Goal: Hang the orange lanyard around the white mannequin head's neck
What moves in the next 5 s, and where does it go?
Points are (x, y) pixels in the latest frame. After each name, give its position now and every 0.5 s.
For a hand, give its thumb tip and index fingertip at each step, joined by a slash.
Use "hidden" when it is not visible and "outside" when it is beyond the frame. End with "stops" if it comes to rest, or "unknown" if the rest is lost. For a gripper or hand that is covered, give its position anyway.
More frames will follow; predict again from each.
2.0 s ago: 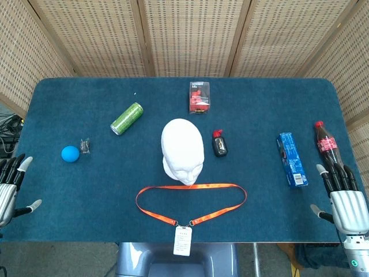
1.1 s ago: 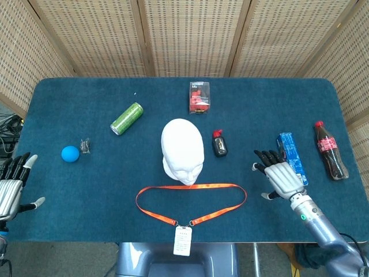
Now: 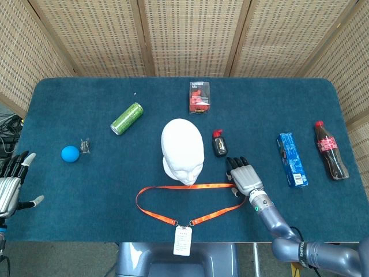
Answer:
left robot hand: (43, 196)/(35, 154) (43, 196)/(34, 154) (44, 197)/(36, 154) (44, 197)/(36, 154) (44, 197)/(36, 154) (59, 192)/(56, 151) (116, 183)/(121, 167) (133, 182)/(137, 170) (145, 190)/(149, 178) (152, 192)/(155, 181) (153, 190)/(154, 182)
right robot hand: (232, 189)/(229, 179) (233, 186)/(230, 181) (234, 188)/(230, 182) (231, 190)/(228, 185) (231, 190)/(228, 185) (232, 190)/(230, 186) (234, 192)/(231, 187) (234, 190)/(232, 186) (232, 193)/(229, 189) (230, 195)/(228, 191) (230, 195)/(228, 192)

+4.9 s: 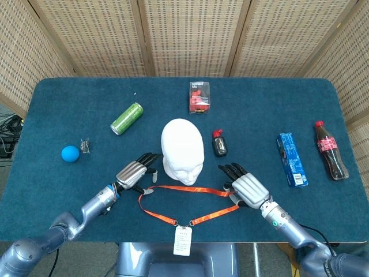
orange lanyard with white badge: (188, 216) (188, 215) (188, 215) (188, 215) (187, 215) (184, 211) (181, 194) (180, 166) (184, 153) (184, 156) (183, 171)
left robot hand: (153, 191)/(155, 182) (153, 188)/(153, 182) (152, 183)/(153, 179) (153, 182)/(153, 179) (150, 183)/(151, 180) (148, 179)/(148, 176) (144, 167)/(145, 164) (140, 144)/(140, 140) (137, 129)/(137, 120) (134, 130)/(132, 102) (113, 141)/(106, 95)
right robot hand: (230, 195)/(228, 192) (229, 196)/(227, 192) (229, 196)/(227, 193) (229, 196)/(227, 193) (228, 198)/(225, 194) (226, 194)/(223, 191) (225, 179)/(222, 175) (229, 150)/(228, 146) (238, 128)/(238, 123) (243, 124)/(246, 101) (261, 129)/(264, 87)

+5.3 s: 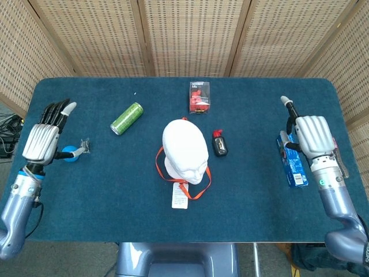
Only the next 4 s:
orange lanyard with white badge: (183, 173) (183, 173) (183, 173) (183, 173) (183, 173) (184, 180) (187, 188) stops
left robot hand: (84, 149)/(76, 103) (55, 178)/(45, 134) (53, 179)/(42, 135) (53, 178)/(42, 134) (54, 177)/(43, 134) (54, 177)/(43, 133) (54, 177)/(43, 133) (50, 183)/(38, 139) (41, 193)/(27, 150)
right robot hand: (281, 132)/(282, 97) (283, 173)/(272, 149) (248, 205)/(231, 190) (214, 213)/(197, 201) (199, 212)/(184, 201) (200, 220)/(185, 210) (203, 227)/(188, 217) (244, 200)/(230, 189) (300, 195)/(294, 160)

